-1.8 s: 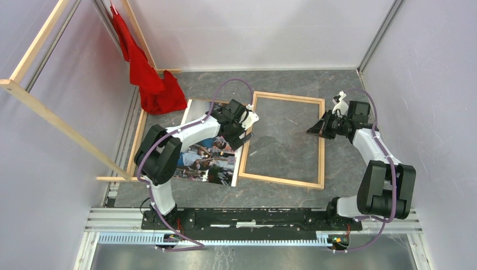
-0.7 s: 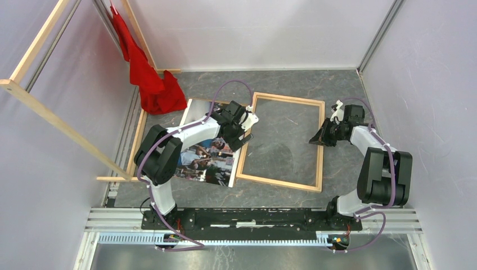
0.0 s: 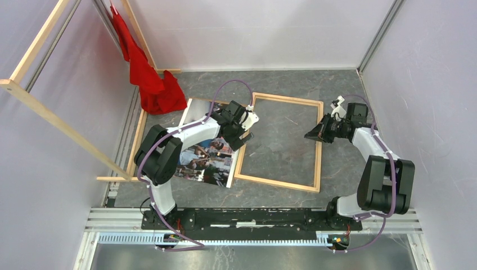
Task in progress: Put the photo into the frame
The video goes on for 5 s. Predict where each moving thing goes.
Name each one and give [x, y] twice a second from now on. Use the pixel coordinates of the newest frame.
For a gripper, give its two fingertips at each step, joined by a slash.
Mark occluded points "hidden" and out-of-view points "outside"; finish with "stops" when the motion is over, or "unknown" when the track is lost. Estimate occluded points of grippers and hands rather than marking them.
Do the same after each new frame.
clear plastic sheet: [282, 138] [281, 134] [281, 132] [280, 131] [279, 130] [279, 129] [278, 129] [277, 129] [275, 128] [271, 128] [276, 129]
robot's right gripper: [305, 136]/[305, 136] [301, 126]/[301, 126] [300, 121]/[300, 121] [298, 120]/[298, 120] [297, 117]/[297, 117] [296, 116]/[296, 116] [296, 116]/[296, 116] [294, 118]/[294, 118] [291, 118]/[291, 118] [283, 116]/[283, 116] [291, 118]/[291, 118]

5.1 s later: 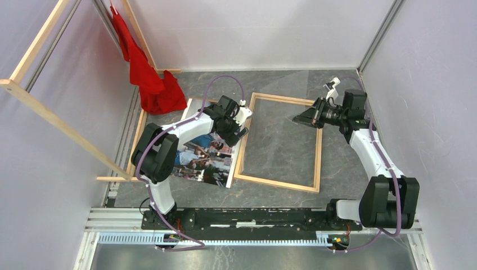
robot's right gripper: [293, 119]/[293, 119] [299, 125]/[299, 125] [304, 129]/[304, 129] [302, 132]/[302, 132] [298, 128]/[298, 128] [294, 120]/[294, 120] [292, 120]/[292, 120] [294, 119]/[294, 119] [295, 131]/[295, 131] [299, 131]/[300, 132] [298, 131]/[302, 134]

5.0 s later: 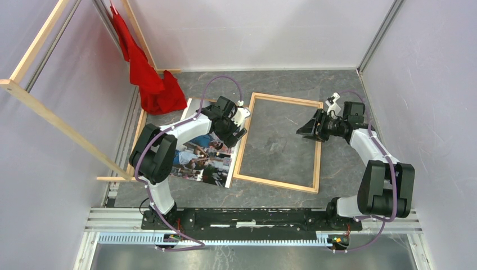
robot's left gripper: [223, 132]/[235, 145] [224, 132]/[235, 145] [224, 133]/[235, 145] [224, 133]/[235, 145] [224, 133]/[235, 145] [224, 133]/[235, 145] [226, 136]/[236, 149] [228, 136]/[238, 149] [233, 133]/[243, 146] [231, 129]/[242, 143] [194, 114]/[210, 124]
robot's right gripper: [297, 131]/[303, 135] [297, 133]/[309, 140] [297, 136]/[312, 142] [299, 138]/[316, 143] [300, 138]/[319, 141] [300, 141]/[318, 144] [305, 137]/[323, 142] [308, 140]/[325, 147] [309, 130]/[324, 139] [309, 119]/[323, 124] [251, 167]/[267, 162]

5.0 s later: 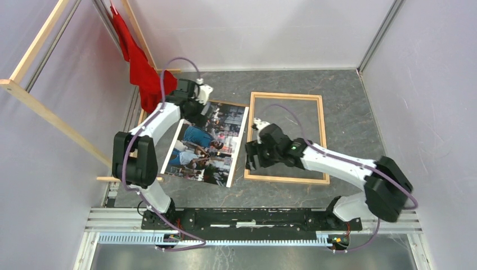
robot's left gripper: [189, 115]/[205, 124] [162, 124]/[180, 131] [163, 126]/[181, 133] [161, 111]/[178, 117] [160, 114]/[177, 121] [164, 113]/[181, 120] [164, 116]/[180, 123] [164, 116]/[179, 124] [164, 116]/[179, 125] [164, 116]/[179, 125] [167, 115]/[182, 124]
robot's right gripper: [247, 166]/[262, 161] [216, 165]/[231, 160] [231, 155]/[246, 153] [231, 139]/[247, 138] [232, 131]/[248, 133] [233, 126]/[249, 129] [232, 123]/[246, 127] [230, 124]/[245, 126] [229, 129]/[244, 126] [229, 131]/[244, 126] [221, 134]/[237, 128]

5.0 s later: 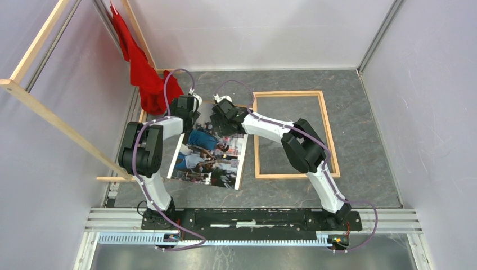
robot's right gripper: [221, 133]/[237, 128] [233, 125]/[249, 123] [238, 122]/[254, 122] [240, 117]/[257, 119] [238, 111]/[254, 113] [235, 113]/[251, 113] [234, 114]/[250, 113] [231, 117]/[247, 116] [239, 141]/[257, 140] [236, 145]/[254, 146] [241, 133]/[258, 137]

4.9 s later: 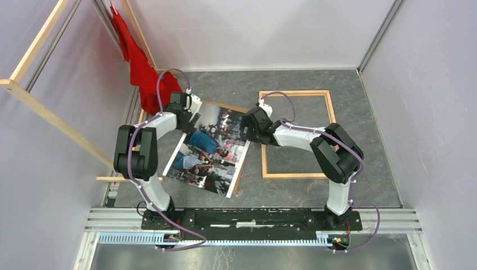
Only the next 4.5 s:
colour photo print: [211, 148] [211, 148] [211, 148] [210, 148] [208, 148] [206, 148] [205, 147] [203, 147] [202, 144] [233, 111]
robot's left gripper: [170, 120]/[185, 129] [172, 118]/[187, 127] [178, 117]/[193, 126] [181, 116]/[195, 126] [180, 116]/[195, 125] [180, 116]/[194, 125] [180, 116]/[194, 125] [180, 116]/[194, 125] [179, 116]/[194, 125] [171, 106]/[188, 116]
robot's right gripper: [240, 134]/[257, 138] [243, 129]/[259, 135] [244, 122]/[259, 129] [241, 118]/[255, 126] [239, 122]/[253, 128] [233, 118]/[248, 124] [227, 122]/[240, 129] [223, 119]/[231, 129] [229, 125]/[230, 126] [235, 85]/[235, 85]

